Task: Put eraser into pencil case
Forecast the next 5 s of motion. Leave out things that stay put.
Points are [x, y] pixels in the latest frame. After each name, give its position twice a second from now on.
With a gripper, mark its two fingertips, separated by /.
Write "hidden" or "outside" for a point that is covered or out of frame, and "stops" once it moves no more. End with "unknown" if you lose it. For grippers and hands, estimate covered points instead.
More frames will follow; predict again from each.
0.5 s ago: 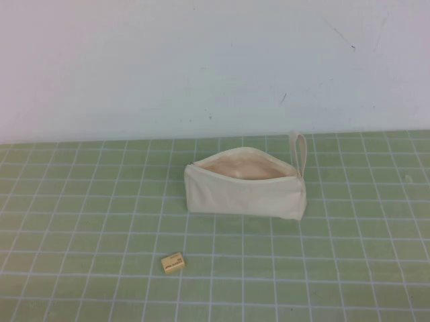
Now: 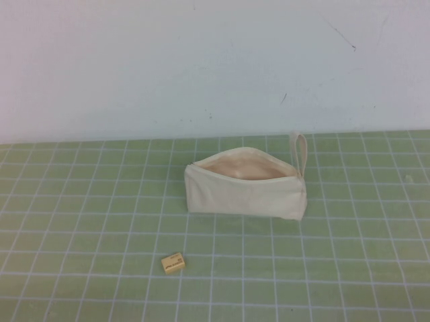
robot's left gripper: outside outside outside outside outside outside [9, 200]/[9, 200] [131, 217]/[131, 217] [176, 237]/[193, 257] [173, 261]/[184, 275] [179, 247]/[186, 255]

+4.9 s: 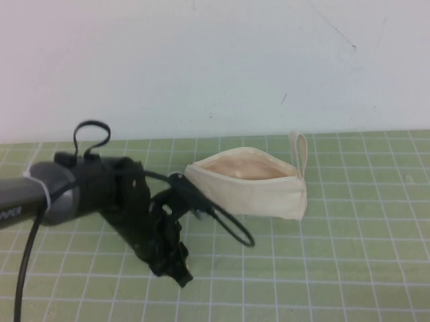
robot's left gripper: [173, 264]/[180, 272] [225, 130]/[234, 135] [228, 129]/[244, 138] [120, 5]/[120, 5] [22, 76]/[22, 76] [33, 232]/[33, 232] outside outside stops

